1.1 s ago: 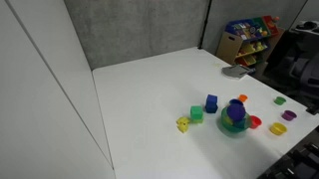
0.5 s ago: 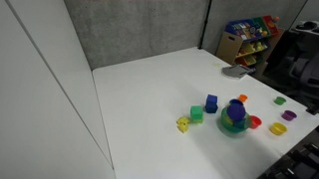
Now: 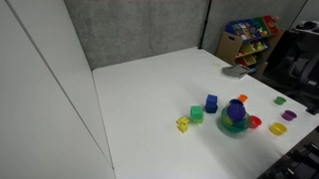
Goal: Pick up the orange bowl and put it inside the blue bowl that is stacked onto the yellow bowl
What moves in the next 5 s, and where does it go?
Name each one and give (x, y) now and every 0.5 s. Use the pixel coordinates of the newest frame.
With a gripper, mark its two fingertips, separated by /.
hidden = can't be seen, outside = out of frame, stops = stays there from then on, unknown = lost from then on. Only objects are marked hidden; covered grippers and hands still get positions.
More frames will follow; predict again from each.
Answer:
gripper: outside/(311, 92) (316, 87)/(301, 93) (301, 88)/(287, 93) (298, 88)/(284, 93) (293, 97)/(279, 102) (283, 107)/(270, 110) (277, 114)/(265, 118) (269, 115)/(258, 120) (267, 114)/(256, 119) (268, 112)/(259, 117) (265, 114)/(262, 116)

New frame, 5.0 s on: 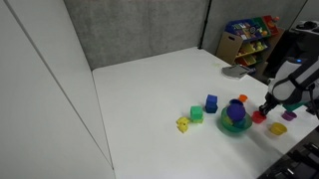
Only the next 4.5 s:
small red-orange bowl: (258, 117) (259, 111) (257, 98) (247, 95) (241, 96) (237, 99) (236, 102) stops
gripper: (265, 114)/(262, 116) (265, 109)/(264, 109) (263, 96)/(262, 97) (253, 93)/(251, 93) (247, 94)/(245, 95) (243, 98)/(241, 98) (244, 101)/(242, 102) (251, 98)/(241, 100) (257, 87)/(244, 90) (275, 72)/(261, 78)

